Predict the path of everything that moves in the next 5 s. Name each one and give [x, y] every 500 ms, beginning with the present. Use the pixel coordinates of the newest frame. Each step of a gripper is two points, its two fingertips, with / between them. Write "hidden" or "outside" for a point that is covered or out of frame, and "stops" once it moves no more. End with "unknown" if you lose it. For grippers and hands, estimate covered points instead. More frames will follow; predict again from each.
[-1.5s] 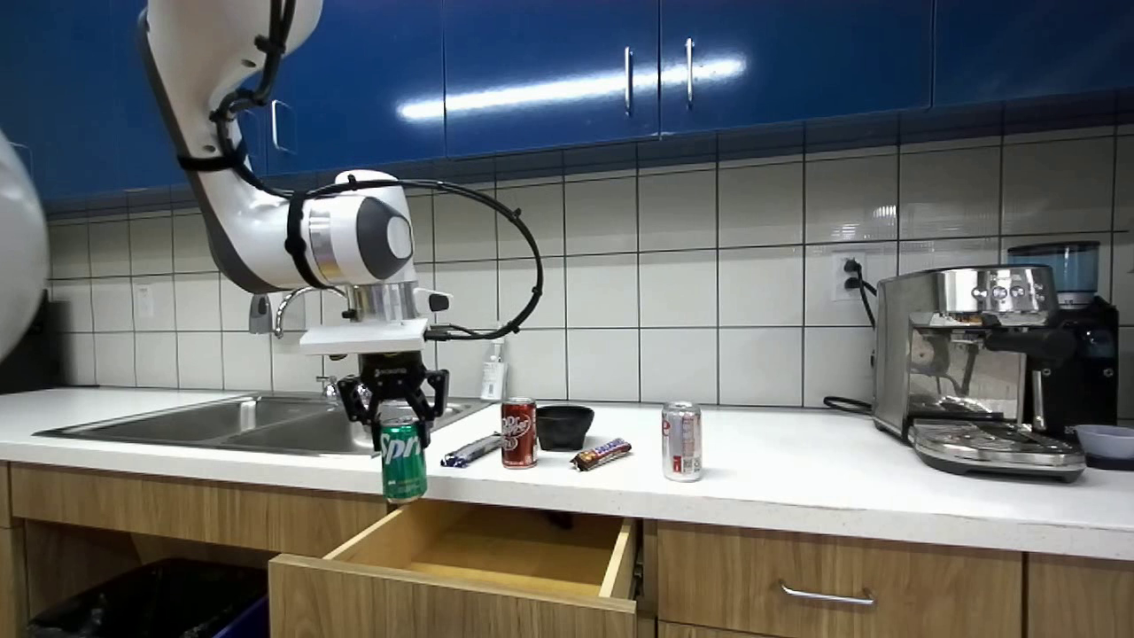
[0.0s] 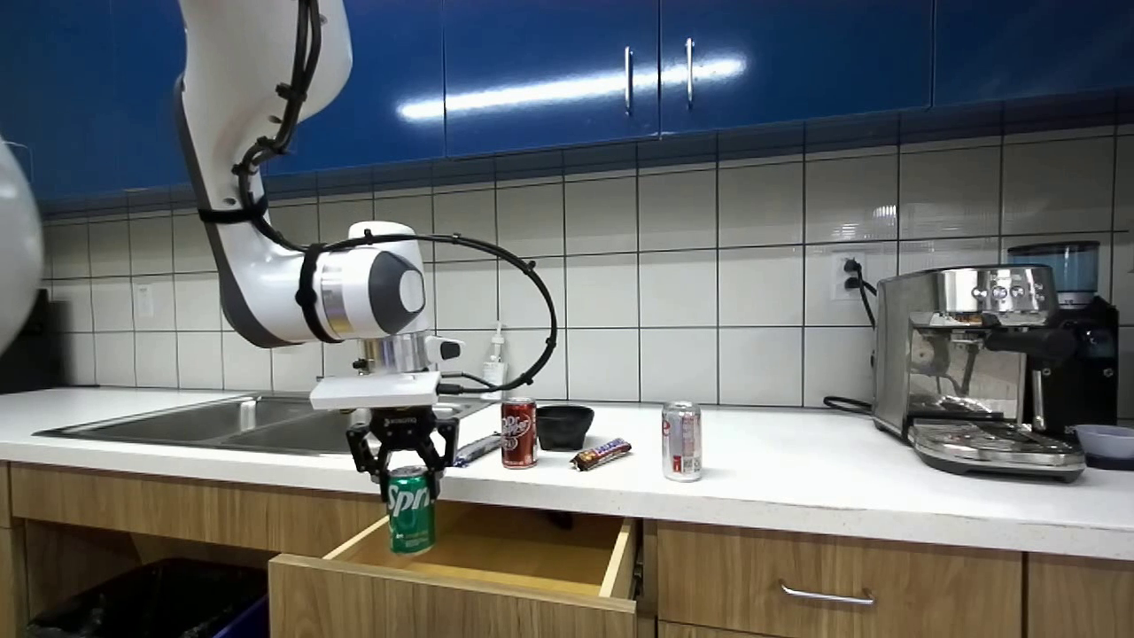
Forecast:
green Sprite can: [409, 510] [407, 526] [405, 541] [404, 554] [403, 564] stops
gripper: [432, 495]/[389, 499] [436, 502]/[394, 507] [427, 526]/[385, 531] [425, 541]/[382, 546] [430, 541]/[373, 548] [436, 523]/[371, 530] [437, 485]/[374, 493] [434, 453]/[371, 459] [434, 448]/[371, 454] [435, 445]/[372, 451] [452, 425]/[393, 428]

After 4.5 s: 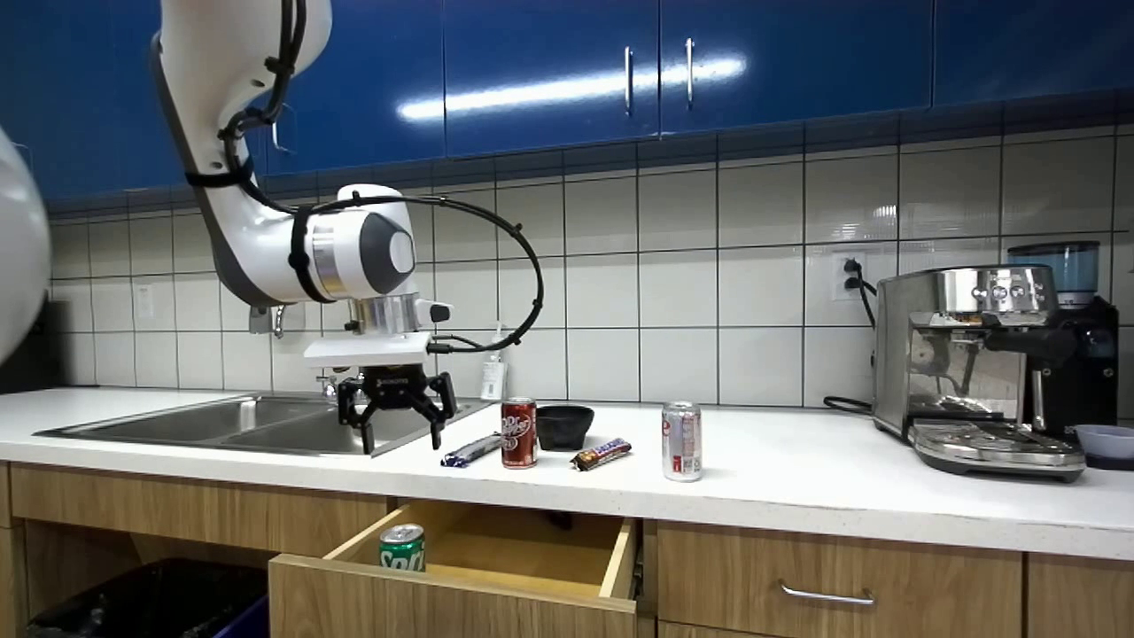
gripper: [435, 446]/[372, 452] [450, 426]/[391, 430] [481, 408]/[425, 409] [498, 399]/[445, 399] [520, 398]/[469, 398] [527, 407]/[478, 404] [541, 415]/[494, 412] [545, 418]/[499, 415] [538, 423]/[507, 421] stops

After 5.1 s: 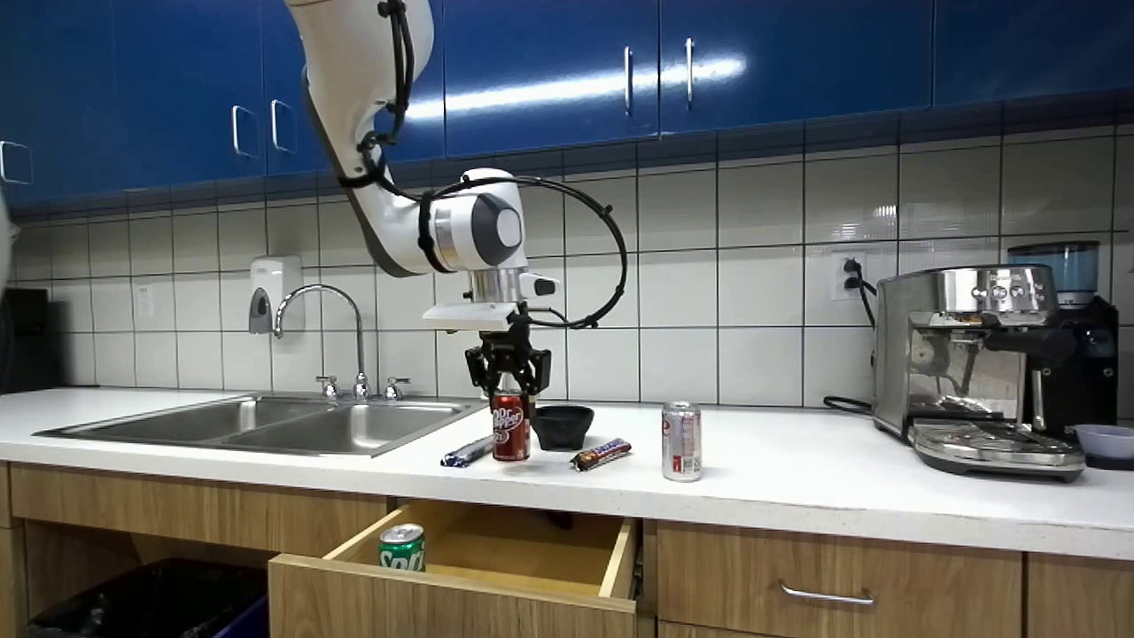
red Dr Pepper can: [510, 425] [497, 434] [488, 451] [480, 468] [471, 486] [470, 510] [471, 533] [470, 557] [471, 571] [477, 574] [482, 576]
gripper: [530, 417]/[498, 414] [519, 423]/[485, 420] [507, 444]/[472, 439] [499, 460]/[463, 455] [495, 474]/[459, 468] [493, 498]/[457, 492] [493, 523]/[457, 516] [491, 551]/[457, 545] [491, 562]/[457, 556] [497, 564]/[463, 558] [508, 555]/[457, 548]

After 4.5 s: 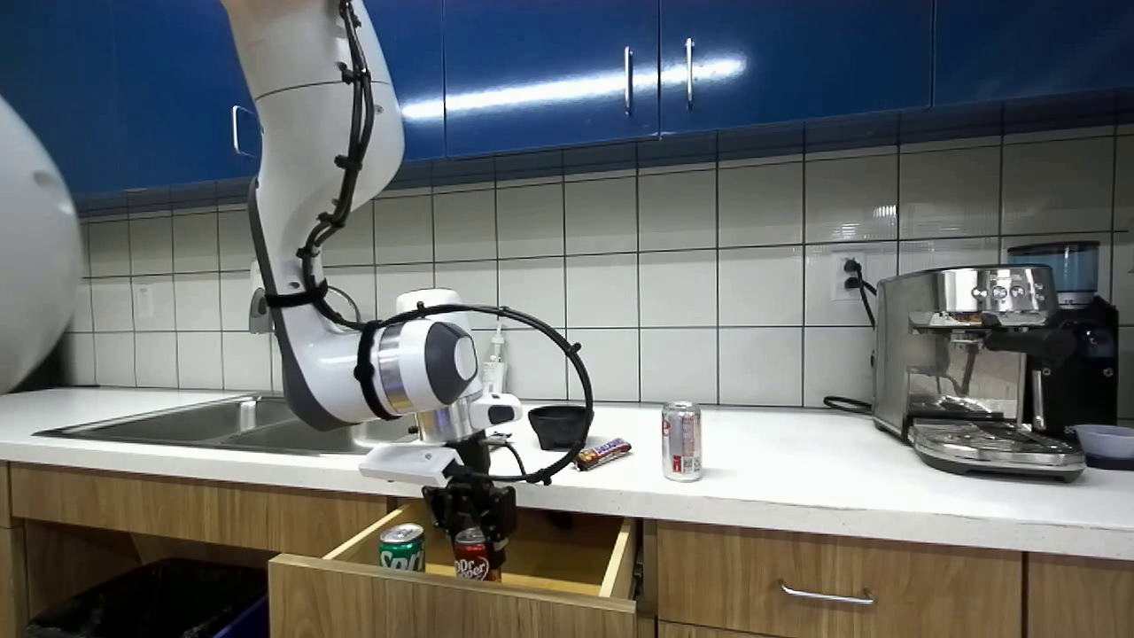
gripper: [497, 564]/[463, 558] [507, 556]/[458, 549] [508, 543]/[458, 536] [498, 509]/[449, 500] [492, 476]/[443, 466] [517, 443]/[471, 430] [552, 426]/[510, 410] [563, 419]/[519, 404] [561, 421]/[518, 405] [574, 410]/[539, 392] [604, 400]/[573, 383]

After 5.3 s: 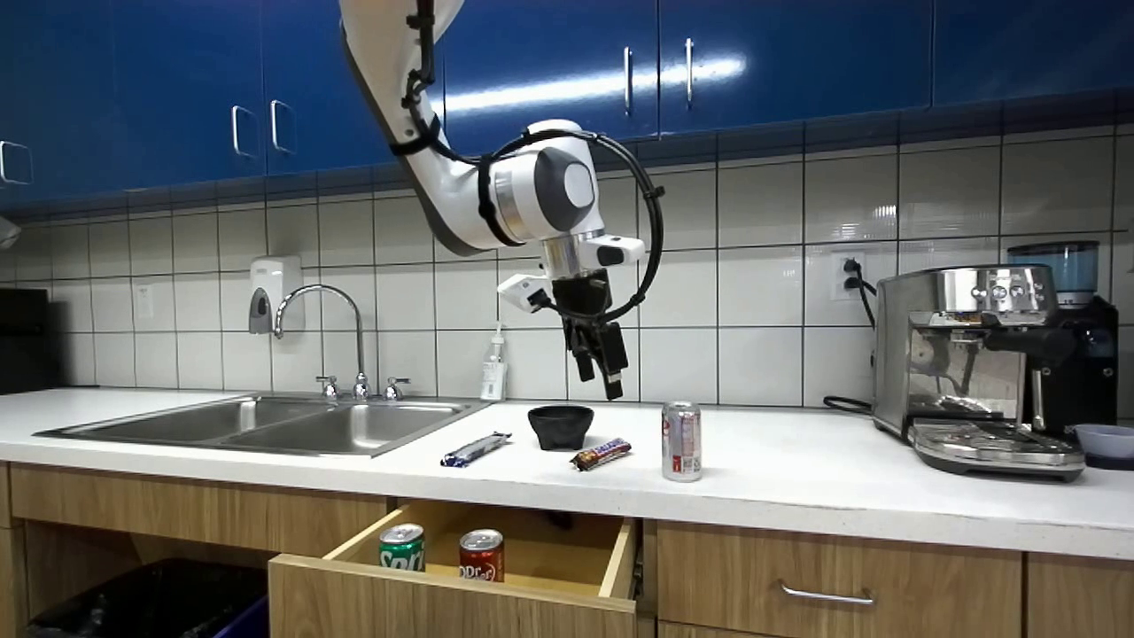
silver Diet Coke can: [682, 441] [682, 441] [682, 441] [682, 441] [682, 441] [682, 441] [682, 441] [683, 440] [684, 438] [684, 426] [672, 417]
gripper: [616, 398]/[588, 382] [639, 399]/[610, 385] [665, 409]/[631, 397] [676, 416]/[640, 406] [679, 424]/[642, 412] [690, 429]/[652, 418] [696, 433]/[658, 422] [694, 435]/[668, 428] [696, 432]/[670, 425] [696, 420]/[670, 413] [684, 411]/[658, 404]

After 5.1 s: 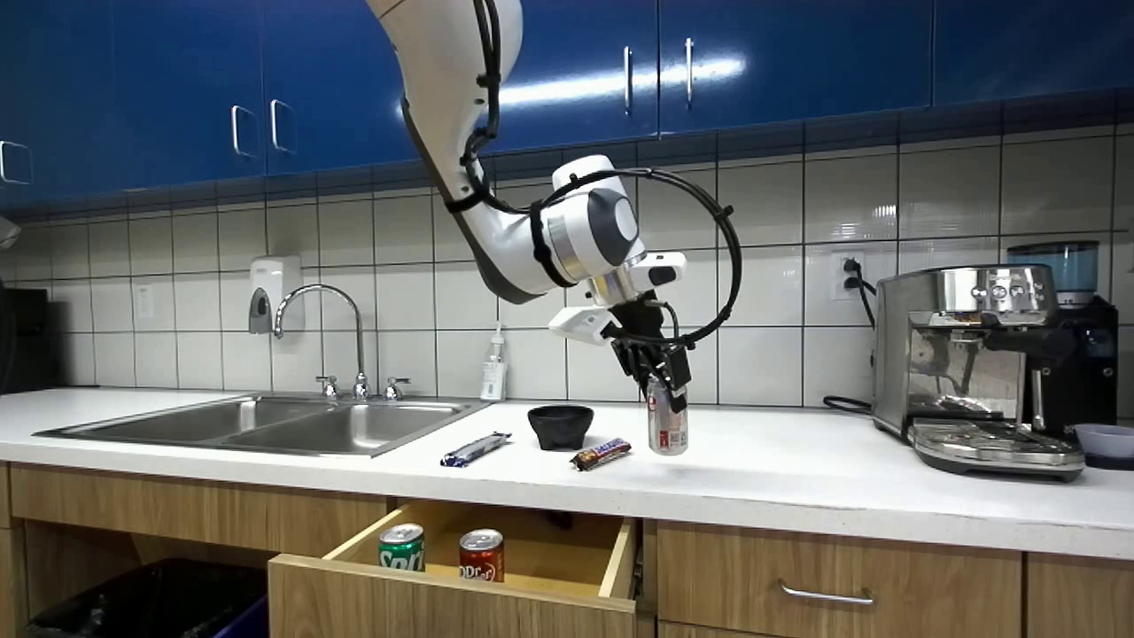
silver Diet Coke can: [668, 415] [651, 415] [629, 420] [592, 432] [577, 451] [567, 470] [567, 489] [565, 508] [558, 521] [557, 534] [557, 548]
gripper: [680, 410]/[654, 402] [665, 409]/[637, 403] [643, 411]/[613, 405] [606, 422]/[574, 416] [588, 444]/[555, 438] [581, 460]/[546, 455] [584, 477]/[547, 473] [580, 496]/[544, 491] [572, 510]/[538, 504] [574, 521]/[540, 515] [572, 536]/[539, 528]

